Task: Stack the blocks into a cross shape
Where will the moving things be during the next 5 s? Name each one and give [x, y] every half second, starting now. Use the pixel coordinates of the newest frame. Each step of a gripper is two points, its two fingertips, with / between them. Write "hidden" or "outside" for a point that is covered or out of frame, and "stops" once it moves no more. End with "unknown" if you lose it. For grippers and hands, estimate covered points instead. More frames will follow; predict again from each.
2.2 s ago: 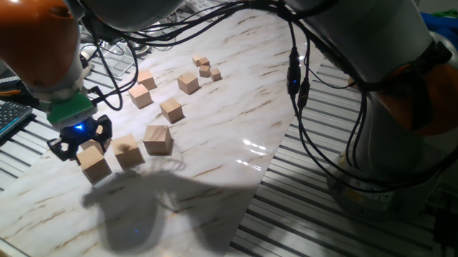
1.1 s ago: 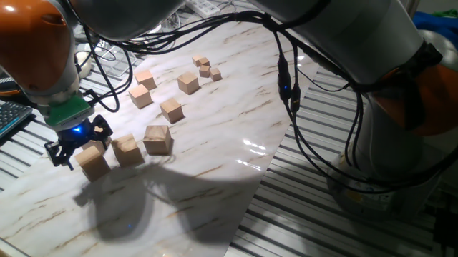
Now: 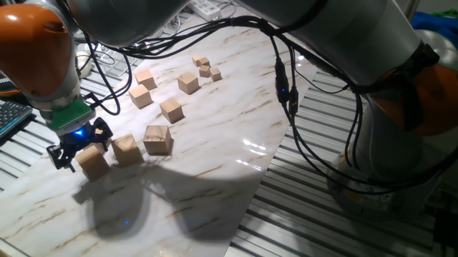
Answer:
large wooden cube: [94, 164] [94, 164] [94, 164] [94, 164] [93, 163] [92, 161] [91, 158] [92, 156] stops
gripper: [70, 166]/[102, 147] [72, 166]/[101, 149] [75, 166]/[99, 151] [76, 166]/[100, 151] [79, 165]/[98, 153] [76, 162]/[97, 151] [77, 156]/[99, 147] [76, 154]/[100, 148] [77, 153]/[101, 149] [82, 149]/[104, 148] [81, 150]/[101, 152]

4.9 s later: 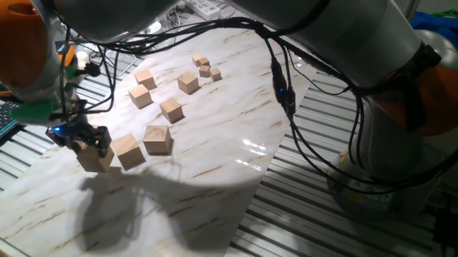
large wooden cube: [95, 156] [95, 157] [95, 158] [95, 159] [98, 160] [100, 161] [103, 162] [105, 164] stops
gripper: [80, 150]/[101, 151] [79, 154]/[99, 159] [79, 153]/[98, 159] [82, 149]/[99, 159] [86, 147]/[100, 160] [89, 149]/[100, 163] [92, 150]/[102, 164] stops

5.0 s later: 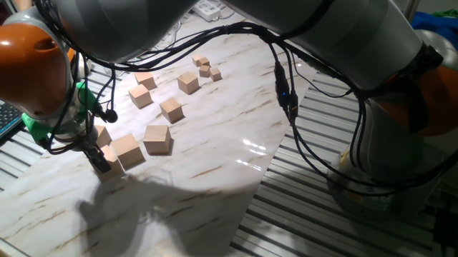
gripper: [95, 152]/[105, 166] [95, 152]/[105, 166] [94, 150]/[106, 168] [91, 143]/[106, 164] [92, 144]/[103, 156] [101, 138]/[105, 143] [106, 136]/[106, 136] [105, 137]/[105, 137] [105, 137]/[105, 137] [108, 133]/[108, 133] [111, 130]/[111, 130]

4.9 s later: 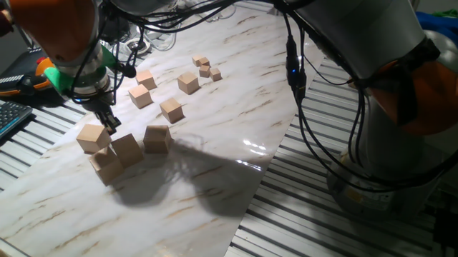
gripper: [111, 130]/[111, 130] [114, 131]/[114, 131] [114, 132]/[114, 132] [115, 136]/[115, 136] [115, 139]/[115, 139] [114, 140]/[114, 140] [111, 137]/[111, 137] [113, 130]/[113, 130] [122, 127]/[122, 127] [128, 127]/[128, 127] [127, 128]/[127, 128]

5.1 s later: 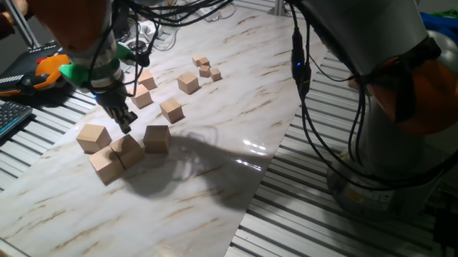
gripper: [126, 129]/[126, 129] [116, 137]/[116, 137] [107, 147]/[107, 147] [100, 151]/[100, 151] [93, 157]/[93, 157] [93, 157]/[93, 157] [94, 156]/[94, 156] [89, 160]/[89, 160] [86, 166]/[86, 166] stops

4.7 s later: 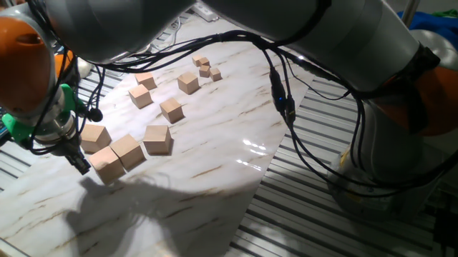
gripper: [82, 169]/[82, 169] [84, 169]/[84, 169] [85, 170]/[85, 170] [86, 170]/[86, 170] [87, 169]/[87, 169] [89, 168]/[89, 168] [89, 169]/[89, 169] [89, 169]/[89, 169] [84, 166]/[84, 166] [92, 147]/[92, 147] [96, 138]/[103, 145]

